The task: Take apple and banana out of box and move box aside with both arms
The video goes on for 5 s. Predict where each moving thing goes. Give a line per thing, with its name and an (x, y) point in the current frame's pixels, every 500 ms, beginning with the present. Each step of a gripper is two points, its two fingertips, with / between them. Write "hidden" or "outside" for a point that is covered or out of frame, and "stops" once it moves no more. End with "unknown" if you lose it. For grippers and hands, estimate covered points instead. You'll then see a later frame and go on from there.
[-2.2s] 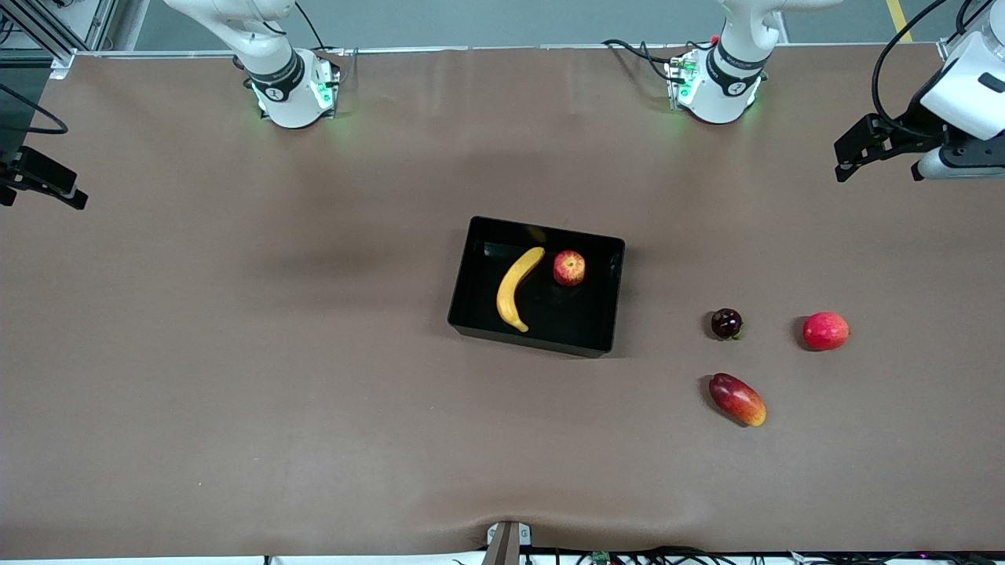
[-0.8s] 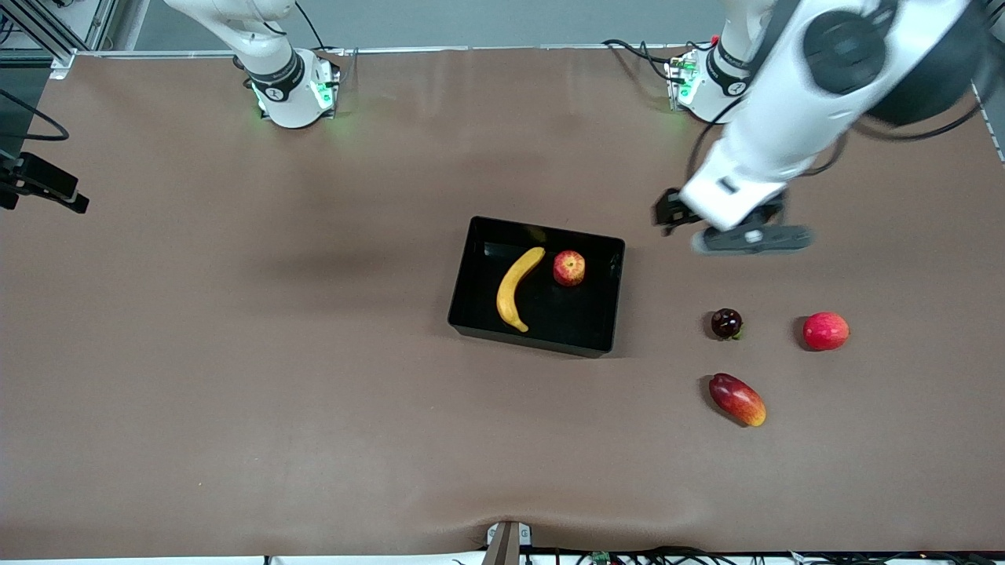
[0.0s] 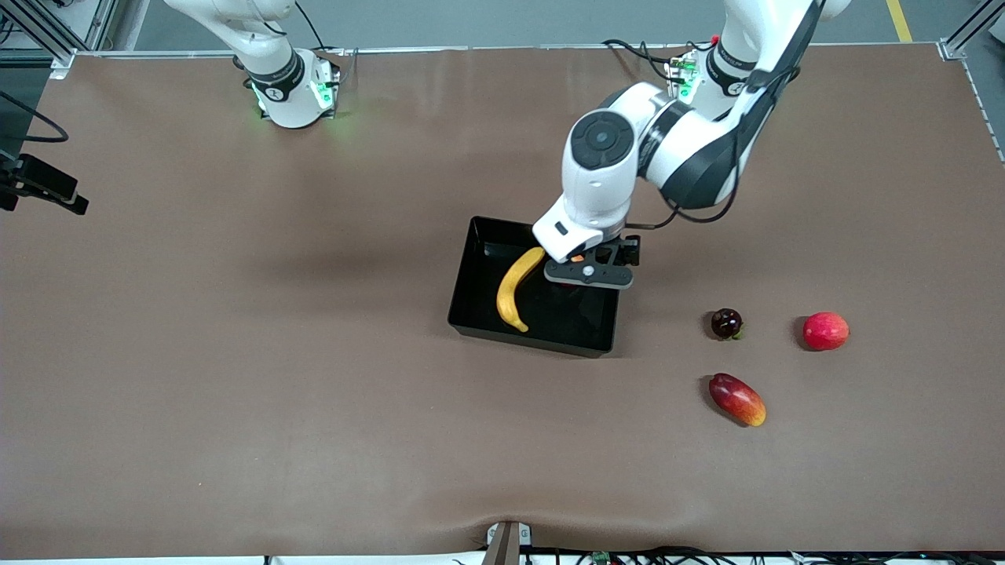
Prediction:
red-yellow apple: (568, 268) (568, 268) (568, 268) (567, 268) (563, 268) (576, 270) (652, 306) (732, 344) (812, 381) (809, 404) (809, 410)
robot's left gripper: (564, 263)/(614, 268) (543, 270)/(588, 273) (544, 266)/(586, 268) (545, 263)/(584, 265) (545, 267)/(574, 269) (553, 273)/(587, 275) (649, 292)/(689, 295) (754, 323)/(793, 327) (798, 372)/(834, 379) (801, 396)/(835, 406) (795, 403)/(829, 413)

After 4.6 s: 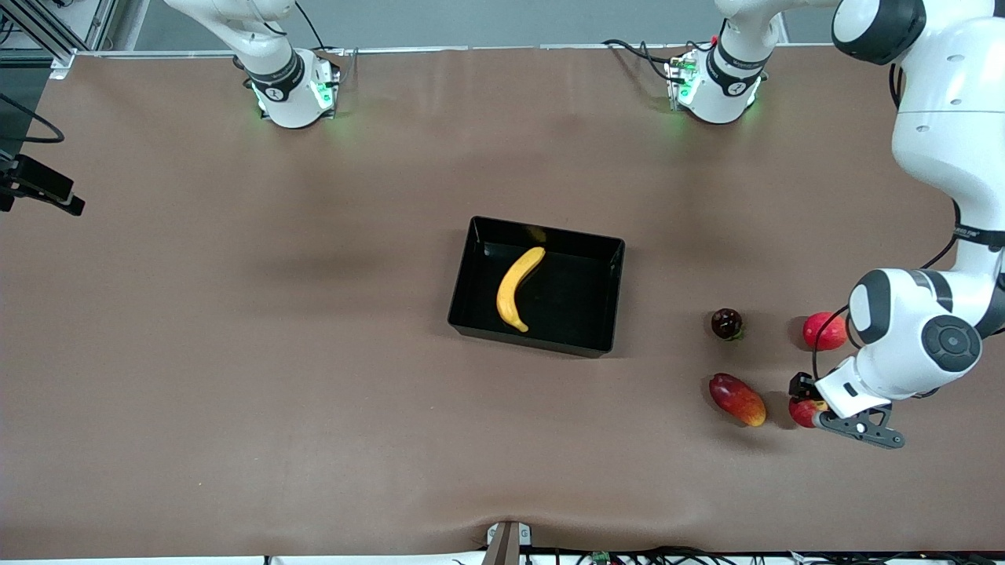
robot's left gripper: (797, 400)/(831, 409) (795, 403)/(829, 413) (798, 402)/(831, 412) (809, 405)/(859, 419) (822, 392)/(879, 403) (727, 349)/(782, 356) (581, 292)/(631, 302) (505, 277)/(548, 288) (488, 287)/(528, 296) (490, 288)/(521, 294) (498, 294)/(514, 297)
robot's right gripper: (14, 205)/(79, 209) (14, 205)/(79, 209) (14, 205)/(79, 209) (14, 205)/(79, 209) (13, 205)/(79, 209) (13, 205)/(79, 209) (13, 205)/(78, 209) (13, 205)/(78, 209) (13, 206)/(79, 209) (36, 222)/(98, 226) (77, 255)/(133, 257)

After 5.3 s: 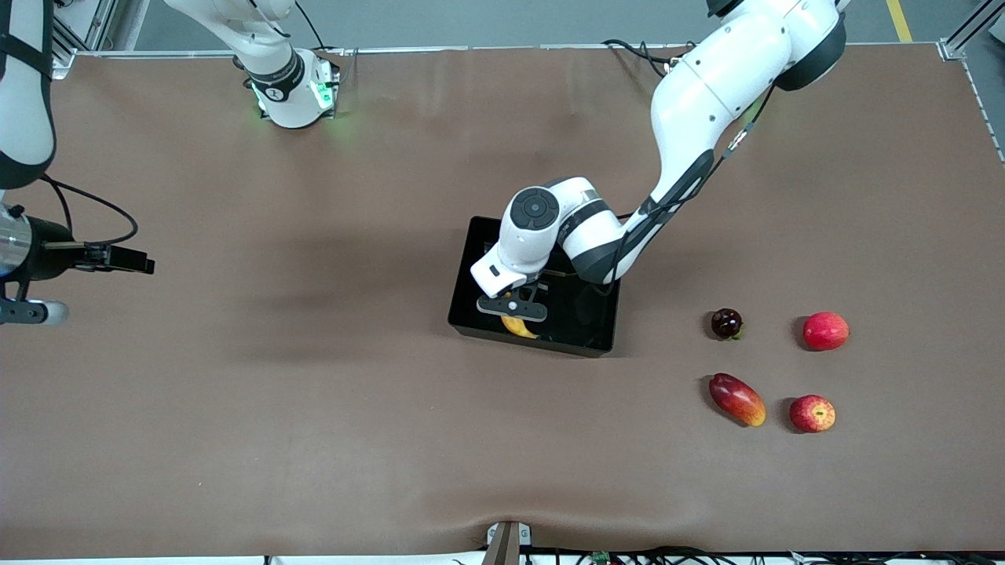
yellow banana: (518, 295) (544, 305) (635, 323) (749, 333) (775, 341) (779, 345) (773, 345) stops
black box: (537, 286) (537, 290) (537, 290) (537, 290) (537, 290) (537, 290) (533, 300) (509, 308) (435, 306) (331, 304) (242, 302)
robot's left gripper: (499, 300)/(515, 302) (519, 307)/(537, 308) (613, 323)/(633, 326) (731, 332)/(751, 337) (754, 343)/(773, 347) (761, 346)/(779, 350) (750, 347)/(767, 351) (749, 349)/(790, 358) (775, 341)/(829, 353) (815, 333)/(877, 344) (827, 285)/(894, 289)
robot's right gripper: (97, 265)/(151, 267) (148, 278)/(195, 276) (235, 304)/(276, 302) (333, 288)/(376, 295) (403, 292)/(444, 300) (425, 286)/(461, 295) (453, 286)/(459, 288) (435, 292)/(437, 293) (356, 297)/(359, 297) (239, 300)/(241, 301) (151, 306)/(153, 306)

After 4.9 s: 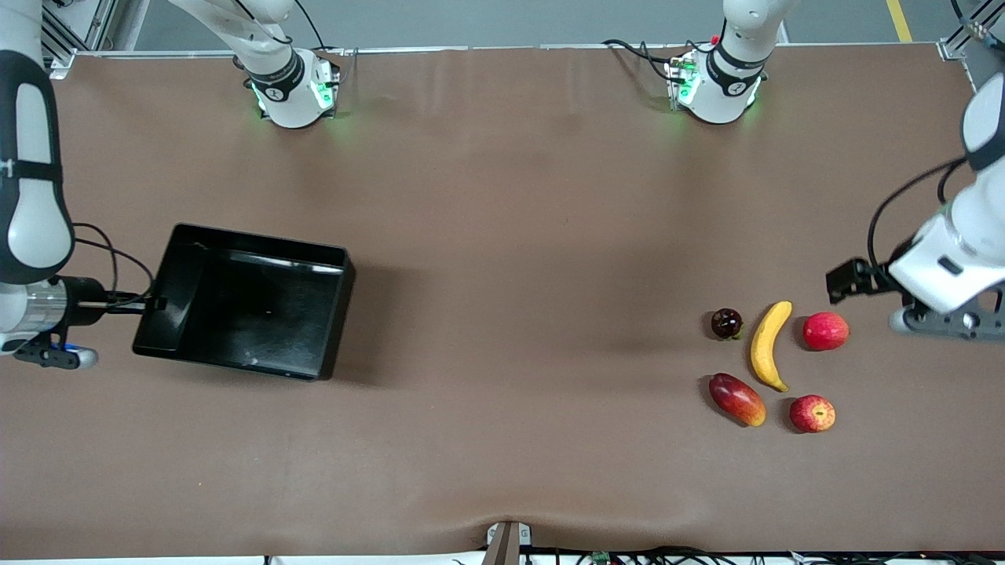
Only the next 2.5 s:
black box: (245, 301) (227, 307) (217, 311) stops
robot's left gripper: (833, 298)/(900, 303) (811, 232)/(880, 234) (806, 224)/(876, 224) (808, 199)/(878, 194) (813, 162)/(881, 156) (846, 163)/(913, 156)
robot's right gripper: (159, 303)/(162, 303) (137, 316)/(139, 316) (136, 319)/(148, 319) (74, 323)/(112, 320) (4, 361)/(57, 351) (60, 325)/(115, 329)

